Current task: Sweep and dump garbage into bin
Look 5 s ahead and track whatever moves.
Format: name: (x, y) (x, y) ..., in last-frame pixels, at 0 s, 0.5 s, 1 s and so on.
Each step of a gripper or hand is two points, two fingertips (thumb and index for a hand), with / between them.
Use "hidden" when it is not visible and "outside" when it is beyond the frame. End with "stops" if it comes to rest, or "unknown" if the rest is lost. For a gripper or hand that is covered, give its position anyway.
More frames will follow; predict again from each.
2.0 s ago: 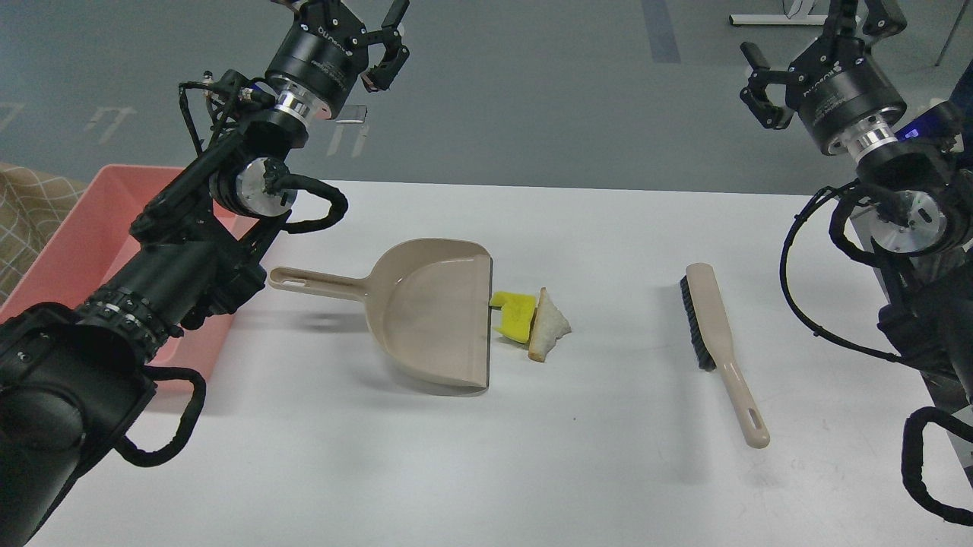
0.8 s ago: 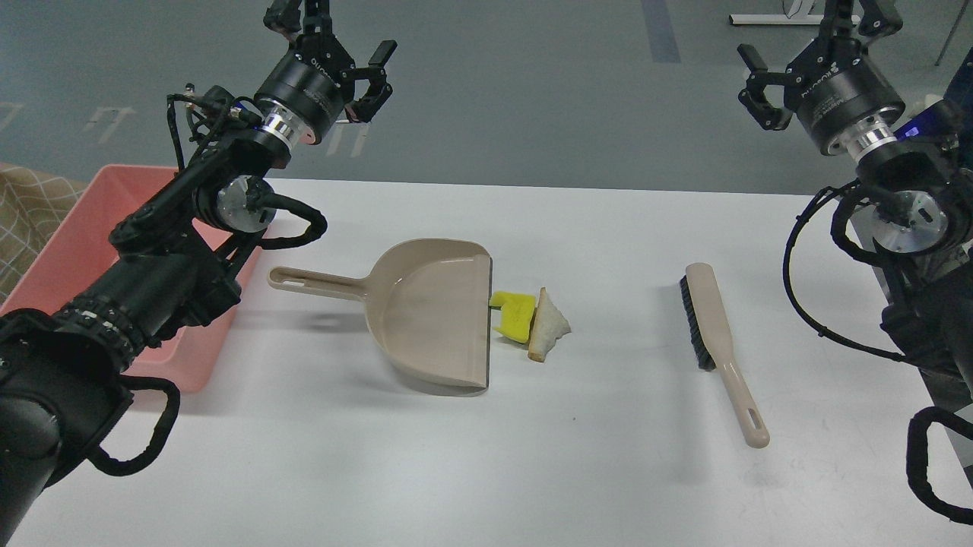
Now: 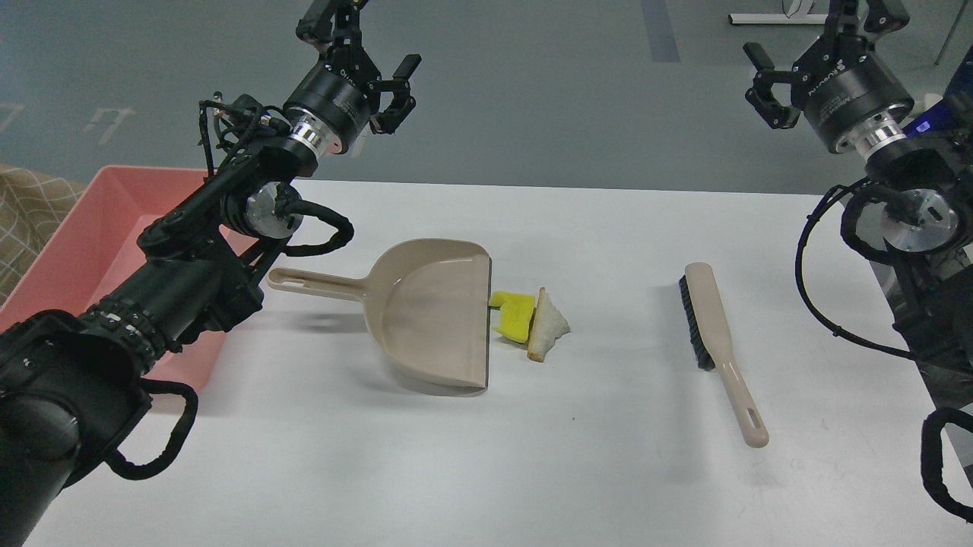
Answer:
robot's left gripper: outside/(406, 56) outside/(407, 42) outside/(417, 26) outside/(397, 23) (341, 120)/(328, 157) (326, 264)/(302, 286) (322, 281)/(299, 311) (299, 264)/(285, 305) (306, 252)/(297, 284) (306, 268)/(306, 268) (300, 246)/(300, 246)
robot's right gripper: outside/(751, 45) outside/(751, 44) outside/(751, 44) outside/(755, 42) outside/(761, 45) outside/(757, 52) outside/(758, 53) outside/(759, 54) outside/(761, 53) outside/(764, 52) (791, 35)/(776, 104)

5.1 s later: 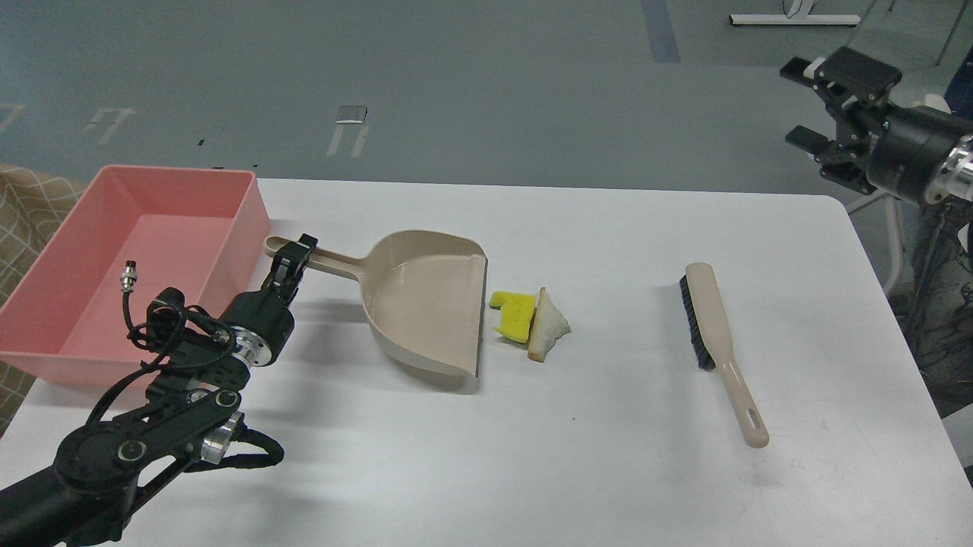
beige hand brush: (718, 343) (718, 343) (718, 343) (718, 343) (718, 343) (718, 343) (719, 345) (722, 346) (696, 330) (646, 337) (581, 332)
robot's right gripper: (788, 87)/(797, 145) (814, 290)/(867, 311) (774, 355)/(832, 363) (738, 385)/(793, 392) (712, 395)/(760, 397) (707, 399)/(741, 399) (712, 401)/(733, 401) (735, 408)/(735, 408) (728, 390)/(728, 390) (667, 397)/(667, 397) (588, 401)/(588, 401)

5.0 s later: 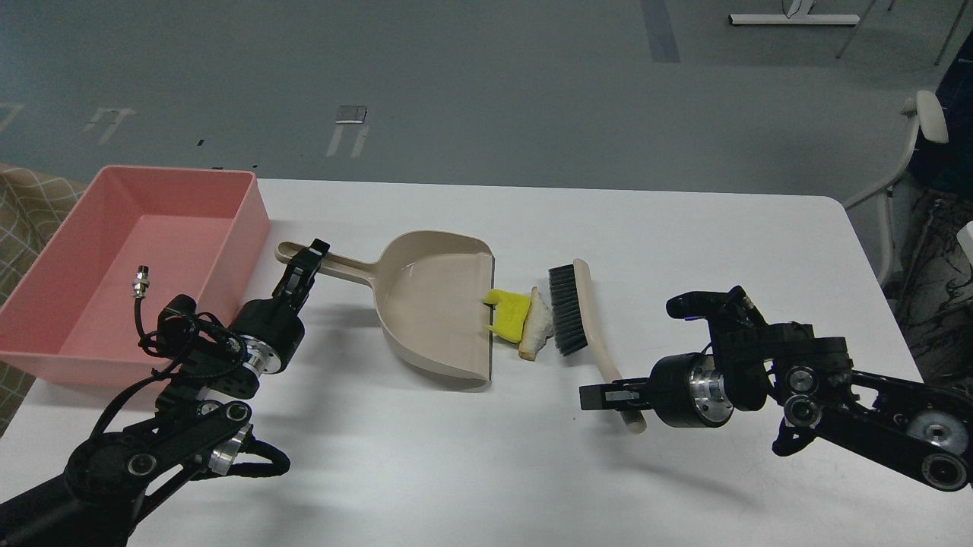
beige hand brush: (588, 334) (516, 310) (484, 320) (498, 308) (584, 275) (585, 322) (527, 340) (491, 331) (452, 324) (435, 312) (487, 288)
yellow sponge piece: (508, 313) (461, 313) (453, 318) (443, 319) stops
triangular bread piece: (537, 324) (503, 325) (510, 322) (512, 321) (512, 322) (514, 322) (508, 322) (498, 322) (484, 319) stops
robot's left gripper: (313, 250)/(313, 250) (310, 250)/(310, 250) (312, 254)/(312, 254) (308, 262)/(308, 262) (314, 265)/(314, 265) (314, 266)/(314, 266) (315, 266)/(315, 266) (314, 268)/(314, 268) (314, 271)/(314, 271) (314, 281)/(314, 281) (318, 283)/(318, 283)
robot's right gripper: (596, 399)/(596, 399) (527, 373)/(527, 373) (501, 380)/(501, 380) (473, 362)/(473, 362) (585, 332)/(585, 332) (581, 378)/(581, 378) (503, 402)/(503, 402) (447, 391)/(447, 391) (410, 388)/(410, 388) (391, 379)/(391, 379) (447, 353)/(447, 353)

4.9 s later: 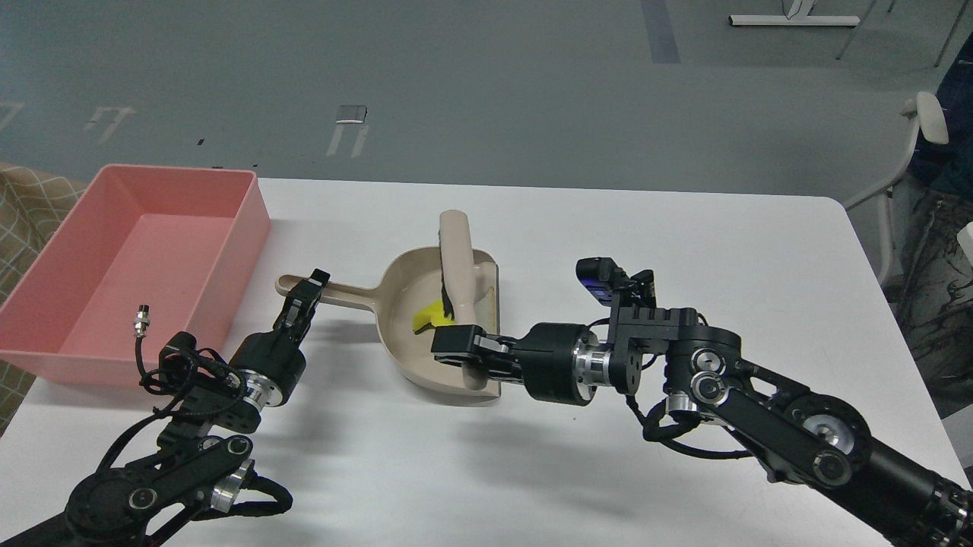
beige dustpan: (424, 318) (436, 311) (407, 244) (352, 187) (227, 185) (80, 201) (55, 227) (13, 204) (33, 184) (40, 89) (124, 61)
beige hand brush: (461, 292) (624, 268) (645, 304) (650, 326) (648, 331) stops
yellow sponge piece: (441, 318) (459, 311) (427, 239) (365, 180) (230, 181) (65, 201) (35, 223) (30, 214) (194, 287) (187, 272) (187, 272)
triangular bread piece: (479, 316) (497, 310) (468, 239) (411, 179) (283, 179) (127, 196) (99, 226) (83, 213) (201, 248) (202, 231) (202, 231)
robot's left gripper: (316, 282)/(316, 282) (324, 285)/(324, 285) (300, 242)/(300, 242) (227, 174)/(227, 174) (91, 160)/(91, 160) outside outside outside outside outside outside
robot's right gripper: (420, 356)/(420, 356) (576, 329)/(576, 329) (627, 360)/(627, 360) (615, 381)/(615, 381) (613, 387)/(613, 387) (610, 388)/(610, 388) stops

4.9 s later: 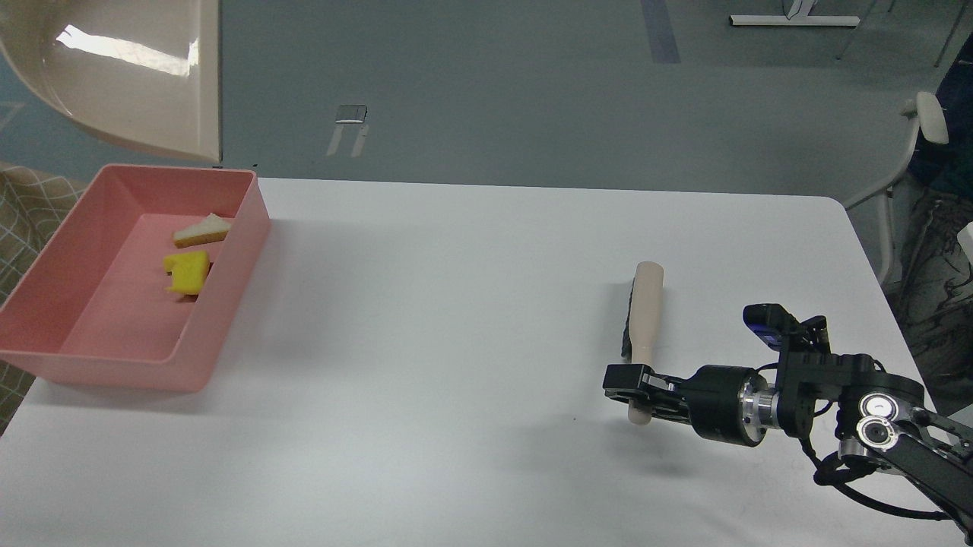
beige dustpan: (103, 58) (231, 76) (340, 136) (416, 225) (429, 288) (425, 305) (425, 309) (425, 316) stops
beige hand brush: (643, 334) (639, 332) (639, 334) (639, 335) (637, 322) (642, 318) (643, 325) (643, 328) (645, 331) (634, 333) (582, 357)
robot's left gripper: outside outside (206, 80)/(206, 80) (287, 168)/(287, 168) (327, 220)/(327, 220) (321, 242)/(321, 242) (329, 236)/(311, 270) (342, 257)/(323, 289) (339, 280)/(320, 311) (307, 260)/(300, 297) (289, 266)/(288, 307)
robot's right gripper: (604, 391)/(604, 391) (603, 391)/(603, 391) (603, 384)/(603, 384) (602, 390)/(602, 390) (602, 378)/(602, 378) (604, 372)/(604, 372) (606, 380)/(606, 380) (606, 383)/(606, 383) (605, 383)/(605, 383) (608, 381)/(620, 390) (619, 377)/(634, 389)

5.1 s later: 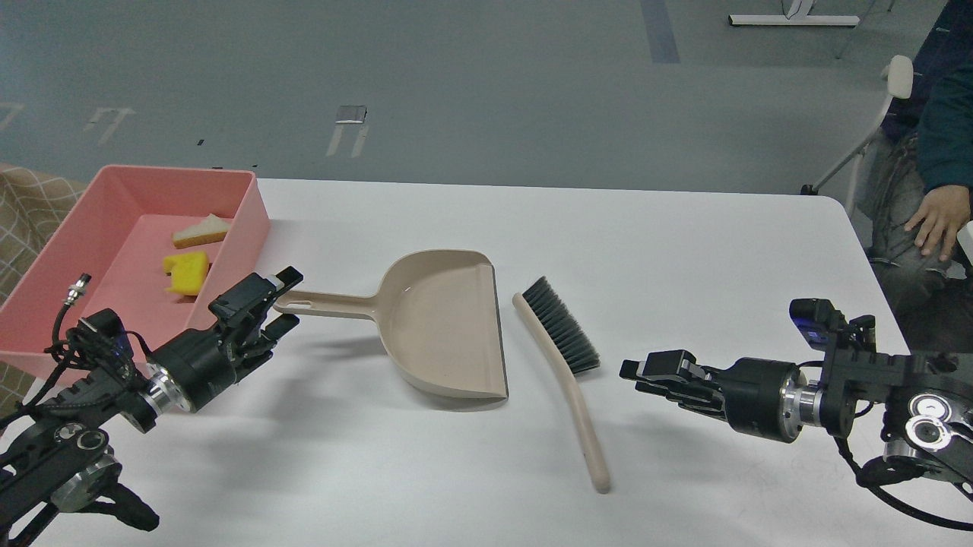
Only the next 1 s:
human hand: (964, 243)/(943, 260) (893, 207)/(871, 219) (898, 211)/(880, 225)
robot's left gripper: (289, 273)/(287, 314) (263, 257)/(270, 303) (115, 72)/(161, 132)
robot's right gripper: (623, 371)/(639, 384) (669, 271)/(691, 304) (803, 39)/(795, 103)

